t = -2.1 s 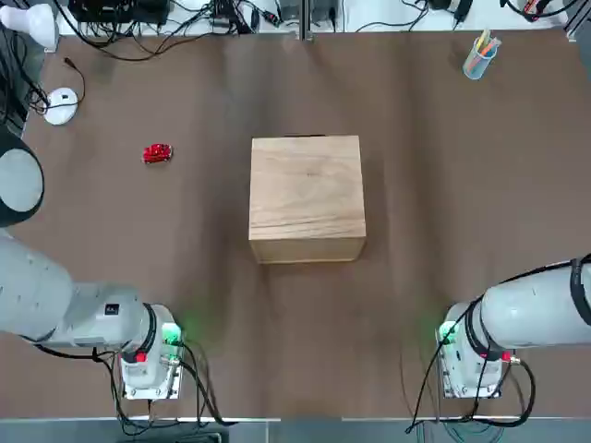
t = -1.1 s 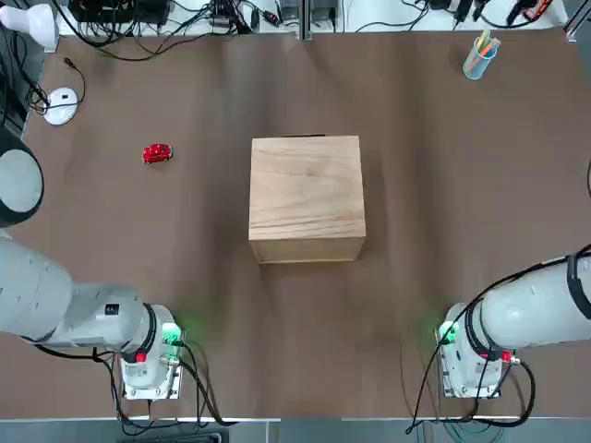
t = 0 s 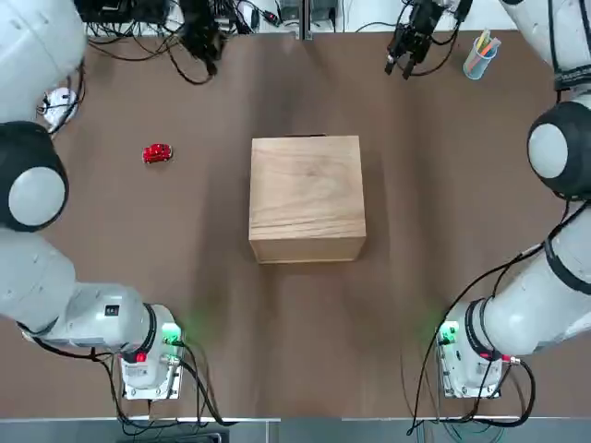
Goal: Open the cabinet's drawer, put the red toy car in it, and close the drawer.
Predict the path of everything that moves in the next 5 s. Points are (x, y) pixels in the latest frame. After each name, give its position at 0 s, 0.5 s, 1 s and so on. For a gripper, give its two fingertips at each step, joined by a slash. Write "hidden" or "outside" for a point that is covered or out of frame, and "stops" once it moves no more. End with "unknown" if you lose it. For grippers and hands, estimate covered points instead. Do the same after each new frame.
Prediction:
left gripper: (211, 75)/(215, 73) (242, 108)/(246, 106) (260, 126)/(264, 126) (263, 135)/(267, 134) stops
right gripper: (387, 74)/(405, 78) (364, 86)/(376, 91) (344, 97)/(349, 103) (331, 107)/(335, 115) (323, 120)/(328, 128) (318, 129)/(324, 137) (318, 135)/(324, 140) stops

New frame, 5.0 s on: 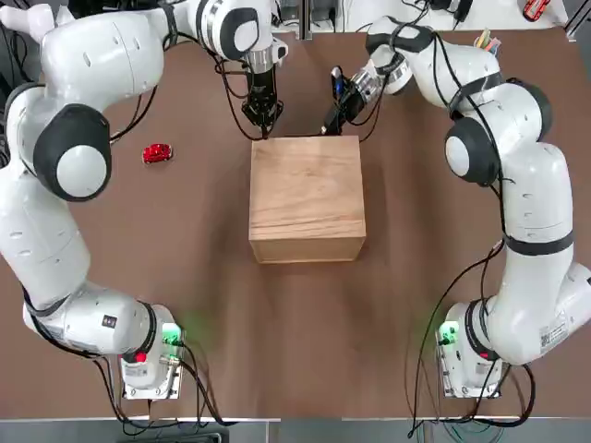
wooden drawer with black handle: (307, 186) (307, 185) (307, 182) (306, 173) (306, 165) (306, 158) (306, 153) stops
right gripper: (320, 135)/(324, 138) (319, 134)/(323, 137) (320, 130)/(323, 133) (320, 119)/(324, 123) (320, 111)/(324, 116) (320, 105)/(324, 110) (320, 101)/(324, 105) (318, 96)/(324, 102) (315, 91)/(324, 100) (319, 78)/(326, 95) (348, 63)/(357, 76)

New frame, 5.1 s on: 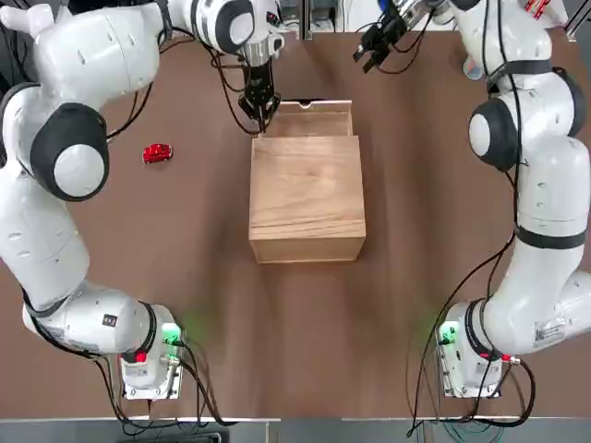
red toy car: (157, 153) (157, 153) (157, 153) (157, 153) (157, 153) (159, 148) (162, 138) (165, 129) (192, 104) (234, 86) (270, 94)
left gripper: (260, 132)/(264, 131) (206, 92)/(225, 88) (159, 83)/(184, 69) (146, 113)/(165, 90) (149, 145)/(163, 123) (153, 152)/(165, 132) (157, 144)/(168, 126) (162, 137)/(171, 120) (188, 113)/(196, 96) (228, 96)/(235, 78) (264, 105)/(269, 88)
right gripper: (355, 60)/(365, 72) (390, 55)/(406, 61) (428, 32)/(446, 36) outside outside outside outside (471, 7)/(499, 15) (463, 15)/(491, 17) (447, 25)/(476, 25) (439, 31)/(468, 30)

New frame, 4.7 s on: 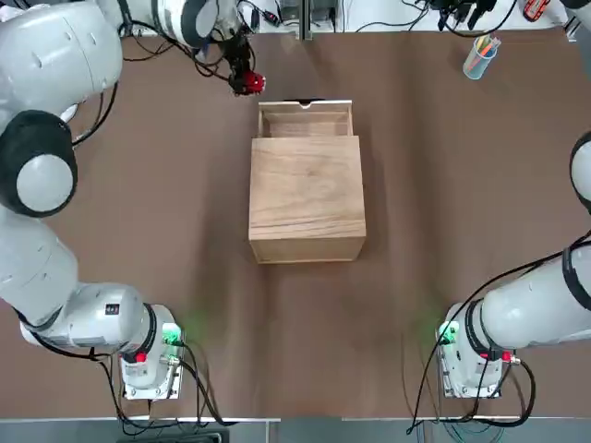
red toy car: (250, 83) (284, 102) (293, 114) (294, 118) (294, 123) (295, 128) stops
left gripper: (245, 94)/(250, 77) (276, 112)/(282, 95) (286, 125)/(292, 108) (287, 128)/(293, 112) (288, 133)/(293, 116) (289, 137)/(294, 121) (281, 127)/(287, 114) (269, 108)/(274, 101) (247, 86)/(257, 70) (202, 64)/(223, 38) (147, 42)/(169, 21)
right gripper: (440, 30)/(470, 29) (438, 31)/(467, 30) (435, 35)/(464, 33) (429, 39)/(457, 33) (418, 46)/(445, 43) (407, 53)/(432, 53) (398, 54)/(422, 57) (389, 52)/(412, 57) (375, 52)/(395, 61) (362, 59)/(373, 68) (349, 75)/(355, 81)

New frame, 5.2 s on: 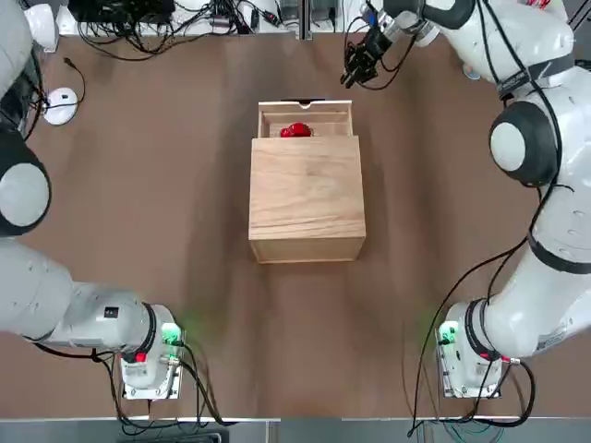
wooden drawer with black handle: (306, 150) (306, 150) (306, 150) (306, 151) (307, 152) (307, 158) (307, 162) (307, 166) (307, 170) (307, 178) (307, 187)
right gripper: (343, 82)/(348, 88) (338, 90)/(342, 94) (337, 96)/(341, 99) (337, 99)/(341, 102) (337, 102)/(341, 104) (337, 107)/(342, 110) (338, 111)/(342, 114) (338, 115)/(343, 117) (340, 119)/(344, 121) (343, 127)/(347, 129) (346, 137)/(351, 138)

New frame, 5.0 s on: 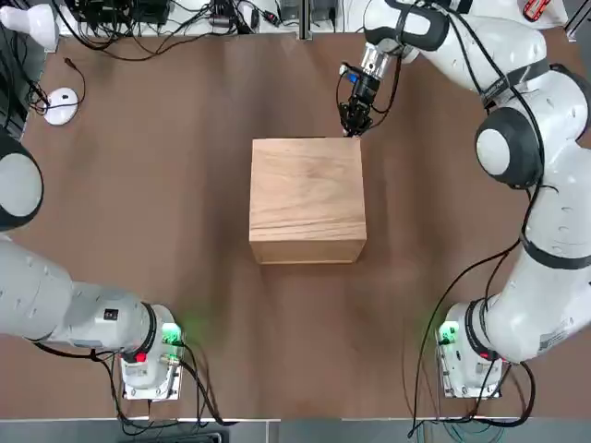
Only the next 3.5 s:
right gripper: (346, 137)/(351, 138) (354, 109)/(368, 115) (369, 65)/(390, 76) (407, 42)/(430, 47) outside outside outside outside

